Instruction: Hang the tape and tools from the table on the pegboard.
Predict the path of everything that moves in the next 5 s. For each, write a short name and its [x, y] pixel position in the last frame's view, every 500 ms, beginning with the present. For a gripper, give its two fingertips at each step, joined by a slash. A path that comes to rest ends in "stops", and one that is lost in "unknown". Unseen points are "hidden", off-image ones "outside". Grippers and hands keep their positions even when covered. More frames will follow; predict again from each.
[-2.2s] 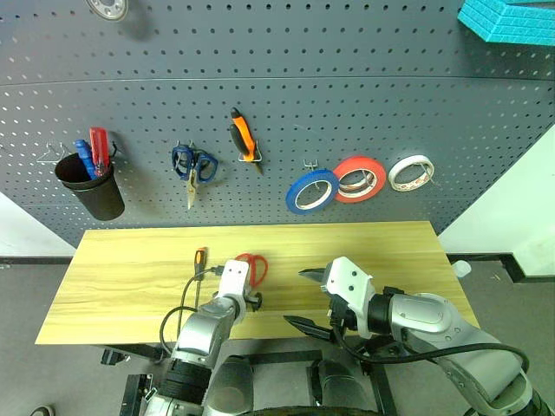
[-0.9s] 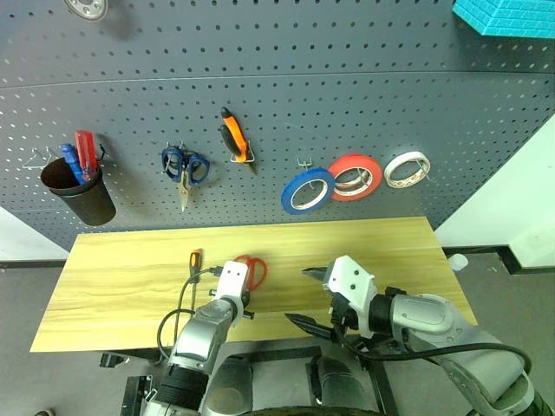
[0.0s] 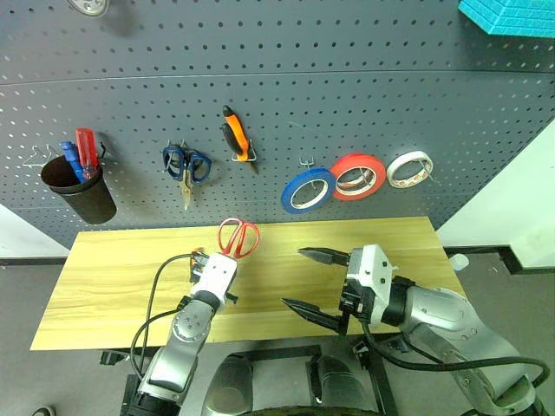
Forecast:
red-handled scissors: [236, 245] [238, 222] [220, 200] [217, 194] [185, 184] [203, 184] [208, 190] [212, 185] [213, 180] [210, 179] [208, 180]
orange and black screwdriver: [194, 278] [196, 278] [206, 276] stops
left gripper: [225, 259]/[233, 261] [225, 231]/[236, 237] [206, 212]/[220, 218] [204, 207]/[218, 212] [174, 199]/[191, 202] [190, 199]/[205, 202] [197, 204]/[210, 208] [201, 199]/[213, 202] [202, 195]/[221, 202] [194, 211]/[226, 221] [181, 248]/[216, 251]
right gripper: [297, 250]/[281, 299] [298, 237]/[279, 283] [302, 228]/[283, 270] [307, 219]/[287, 259] [307, 226]/[288, 265] [309, 231]/[289, 270] [309, 230]/[288, 269] [308, 228]/[287, 268] [308, 226]/[287, 266] [304, 229]/[283, 270] [294, 238]/[275, 279]

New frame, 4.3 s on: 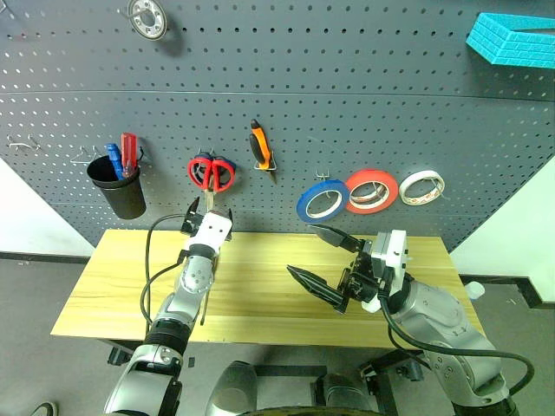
red-handled scissors: [211, 179] [209, 179] [207, 180] [202, 181] [198, 182] [195, 182] [194, 182] [195, 182] [196, 181] [197, 180] [202, 179]
orange and black screwdriver: [210, 278] [209, 279] [208, 280] [205, 281] [203, 282] [201, 282] [202, 283] [203, 279] [206, 260] [207, 238] [180, 207]
left gripper: [199, 197]/[230, 209] [186, 233]/[220, 239] [173, 270]/[211, 270] [177, 270]/[217, 270] [176, 264]/[214, 265] [181, 273]/[215, 274] [192, 279]/[210, 279] [199, 277]/[207, 278] [202, 258]/[210, 259] [204, 235]/[213, 237] [176, 199]/[186, 201]
right gripper: [308, 225]/[286, 266] [298, 234]/[278, 276] [288, 244]/[271, 285] [289, 250]/[272, 290] [291, 252]/[274, 293] [291, 252]/[273, 292] [293, 253]/[275, 294] [293, 251]/[275, 291] [292, 238]/[273, 280] [290, 223]/[271, 266] [297, 208]/[275, 250]

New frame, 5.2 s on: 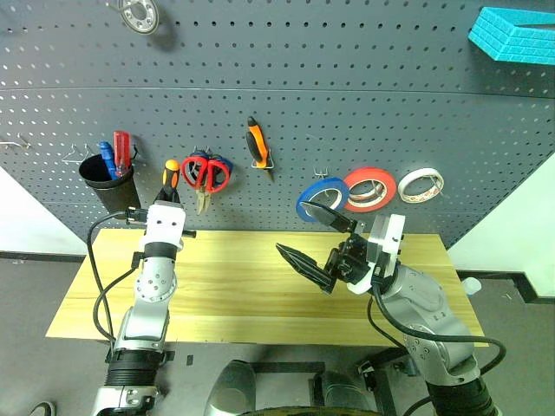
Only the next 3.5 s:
orange and black screwdriver: [169, 194] [134, 140] [106, 110] [95, 134] [121, 161] [131, 165] [132, 168] [125, 170]
left gripper: [165, 185]/[175, 187] [128, 133]/[141, 134] [98, 105]/[113, 105] [89, 133]/[102, 134] [75, 133]/[120, 131] [86, 94]/[146, 99] [182, 154]/[223, 172] [194, 243]/[234, 254]
right gripper: [300, 203]/[276, 244] [298, 210]/[276, 251] [300, 218]/[277, 259] [302, 223]/[280, 264] [302, 224]/[280, 264] [303, 221]/[281, 261] [349, 216]/[321, 243] [368, 256]/[339, 271]

